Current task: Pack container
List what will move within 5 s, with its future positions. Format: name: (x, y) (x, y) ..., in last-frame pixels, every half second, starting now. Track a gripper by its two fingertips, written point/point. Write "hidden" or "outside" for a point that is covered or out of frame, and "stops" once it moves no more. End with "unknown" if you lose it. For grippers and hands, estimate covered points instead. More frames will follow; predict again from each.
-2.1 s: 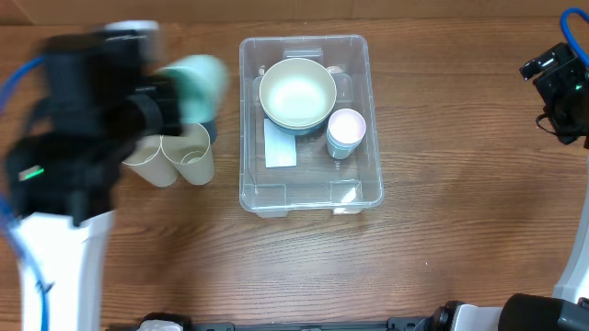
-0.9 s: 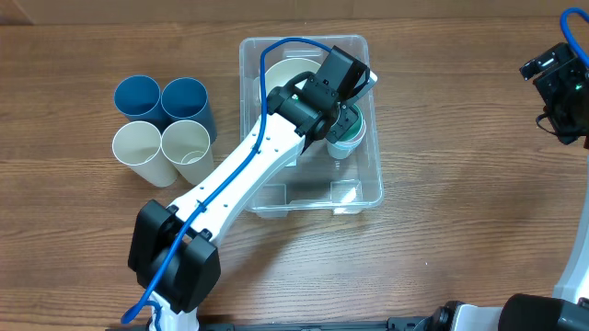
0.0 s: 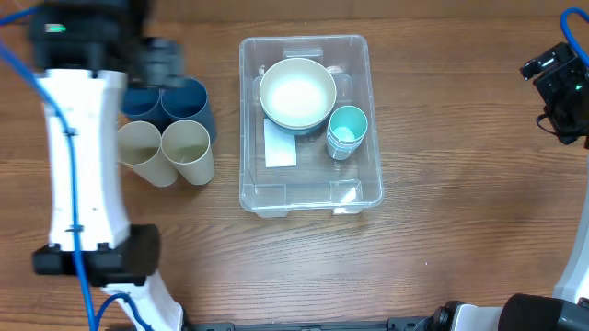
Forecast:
tall dark blue cup: (144, 106) (144, 106) (144, 106) (140, 113) (96, 54) (223, 82) (295, 130) (303, 136) (306, 138) stops
tall cream cup: (144, 154) (144, 154) (144, 154) (134, 176) (114, 241) (94, 253) (61, 248) (34, 235) (11, 220) (0, 198) (0, 176)
robot's left gripper: (102, 82)/(162, 75) (70, 125)/(107, 98) (118, 117)/(139, 105) (117, 121)/(117, 121) (70, 66)/(71, 66) (226, 86)/(227, 86) (275, 113)/(276, 113) (284, 121)/(304, 128) (221, 109)/(258, 116) (70, 171)/(112, 153) outside/(7, 197)

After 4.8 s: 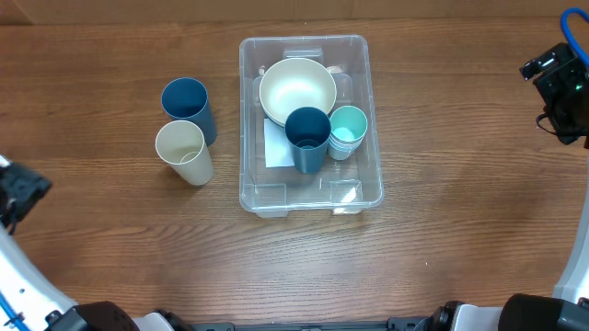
tall cream cup: (0, 179) (0, 171) (0, 169) (0, 169) (0, 169) (0, 169) (1, 161) (1, 149) (1, 140) (2, 134) (2, 130)
robot's left gripper: (3, 244)/(37, 198) outside/(2, 183) outside outside outside outside outside outside/(7, 164) outside/(5, 157) outside outside

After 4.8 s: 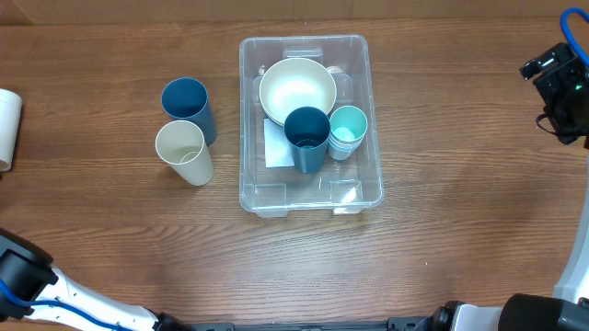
robot's left gripper: outside outside outside outside outside outside outside outside/(1, 137) outside/(8, 137) (13, 159)/(31, 148) outside

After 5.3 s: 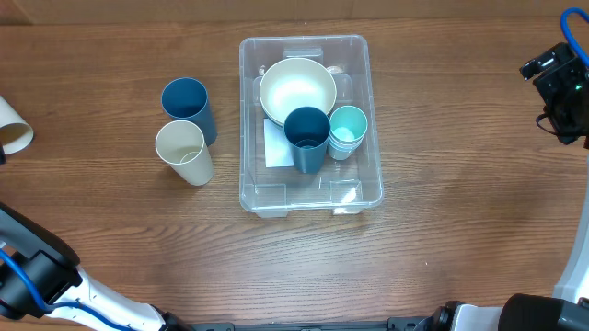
tall cream cup: (6, 123) (7, 120) (6, 120) (5, 120) (4, 119) (2, 119) (1, 116) stops
robot's left gripper: outside outside outside/(4, 142) outside outside/(6, 147) outside/(2, 142) outside outside outside outside outside

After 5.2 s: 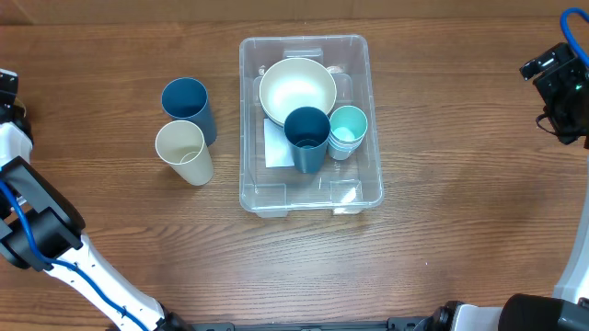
tall cream cup: (5, 112) (9, 112) (19, 111) (30, 118) (38, 136) (39, 134) (38, 133) (37, 132) (36, 131) (37, 132) (53, 119)
robot's left gripper: outside outside (1, 114)/(1, 114) (7, 98)/(7, 98) (6, 103)/(7, 103) outside/(17, 115) outside/(6, 149) (2, 174)/(17, 147) outside outside/(12, 127) (26, 155)/(26, 155)

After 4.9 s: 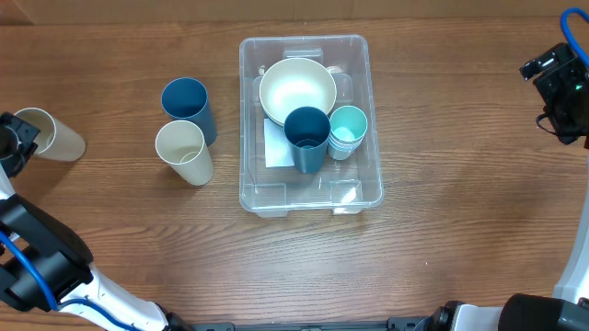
tall dark blue cup: (307, 139) (307, 139) (307, 139) (311, 141) (310, 147) (308, 150) stops
tall cream cup: (48, 135) (68, 73) (273, 102) (305, 105) (304, 121) (307, 139) (310, 145) stops
tall dark blue cup: (190, 110) (190, 110) hidden (190, 110) (190, 110) (190, 110) (190, 110) (190, 110) (180, 96) (150, 54) (222, 64)
robot's left gripper: (27, 154)/(28, 153) (36, 88)/(36, 88) (250, 99)/(250, 99) (280, 95)/(281, 95) (280, 109)/(280, 109) (272, 108)/(290, 113) (123, 89)/(165, 82) (147, 104)/(176, 99) (166, 107)/(174, 106) (132, 56)/(132, 56) (207, 75)/(207, 75)

